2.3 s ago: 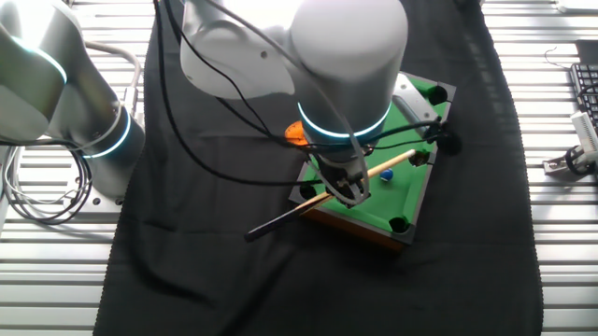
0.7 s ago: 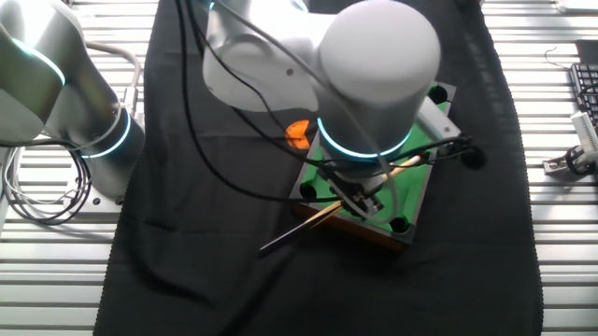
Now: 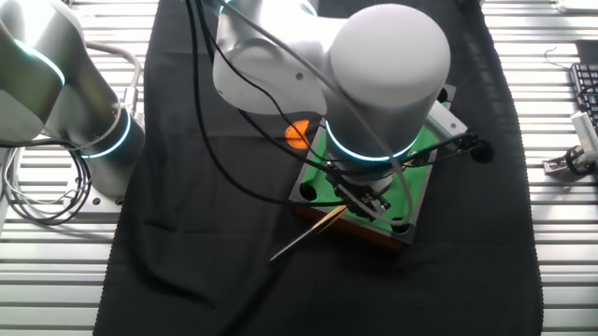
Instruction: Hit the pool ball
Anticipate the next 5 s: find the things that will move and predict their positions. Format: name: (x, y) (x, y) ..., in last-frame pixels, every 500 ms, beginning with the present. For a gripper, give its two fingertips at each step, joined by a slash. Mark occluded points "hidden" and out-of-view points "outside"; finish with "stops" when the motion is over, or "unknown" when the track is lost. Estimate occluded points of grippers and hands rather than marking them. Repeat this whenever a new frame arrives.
wooden pool cue with black handle: (344, 208) (344, 208) (345, 208) (345, 208) (344, 209) (343, 210) (342, 211) (341, 212) (340, 214) (340, 219) (339, 224)

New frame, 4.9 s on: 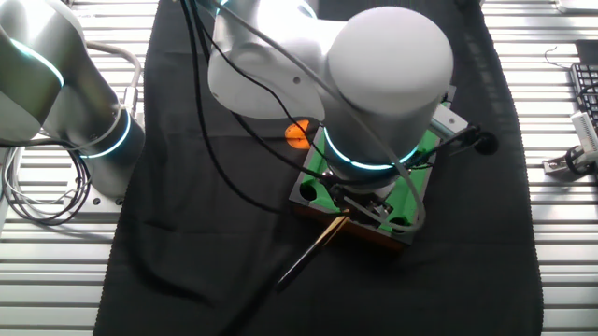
wooden pool cue with black handle: (340, 222) (335, 232) (330, 241) (325, 248) (319, 256) (315, 261) (315, 262) (316, 261) stops
gripper: (347, 212)/(353, 216) (343, 220)/(349, 225) (338, 229)/(344, 233) (334, 234)/(340, 239) (328, 242)/(334, 247) (325, 246)/(331, 250) stops

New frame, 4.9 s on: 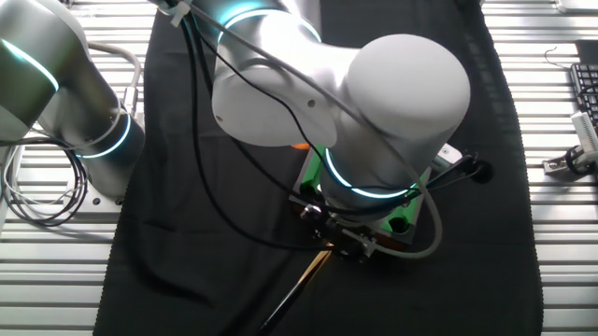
wooden pool cue with black handle: (320, 259) (320, 259) (322, 257) (324, 253) (328, 247) (333, 241) (335, 237) (336, 235) (337, 234) (338, 232) (340, 226)
gripper: (326, 248)/(333, 253) (327, 248)/(333, 252) (328, 246)/(334, 251) (332, 242)/(338, 247) (334, 239)/(340, 244) (337, 235)/(343, 239) (341, 229)/(346, 234) (339, 229)/(345, 233) (339, 229)/(345, 233) (340, 226)/(346, 231) (343, 220)/(349, 224)

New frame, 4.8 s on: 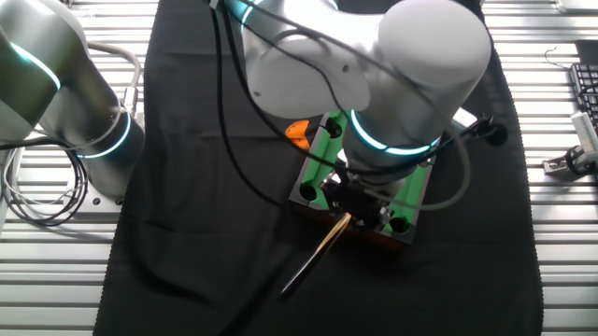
wooden pool cue with black handle: (341, 226) (339, 227) (337, 228) (336, 226) (336, 225) (333, 228) (330, 232) (330, 231) (332, 225) (334, 220) (337, 217)
gripper: (342, 222)/(348, 226) (342, 222)/(348, 226) (339, 223)/(346, 227) (336, 221)/(343, 225) (338, 222)/(344, 226) (337, 221)/(343, 225) (335, 226)/(341, 230) (331, 226)/(337, 231) (329, 223)/(335, 228) (334, 215)/(340, 220) (342, 210)/(347, 215)

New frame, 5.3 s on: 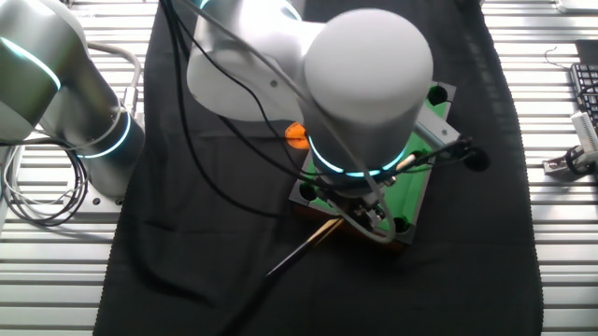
wooden pool cue with black handle: (340, 217) (342, 221) (347, 222) (349, 223) (352, 224) stops
gripper: (344, 212)/(350, 217) (347, 214)/(352, 220) (352, 216)/(357, 221) (357, 217)/(362, 222) (360, 218)/(365, 223) stops

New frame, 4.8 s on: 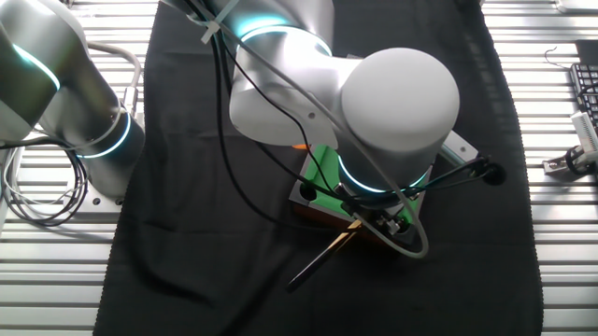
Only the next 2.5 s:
wooden pool cue with black handle: (357, 225) (356, 226) (343, 249) (340, 255) stops
gripper: (361, 219)/(367, 224) (361, 219)/(367, 224) (360, 217)/(368, 225) (360, 217)/(368, 225) (358, 216)/(371, 227) (346, 213)/(371, 235)

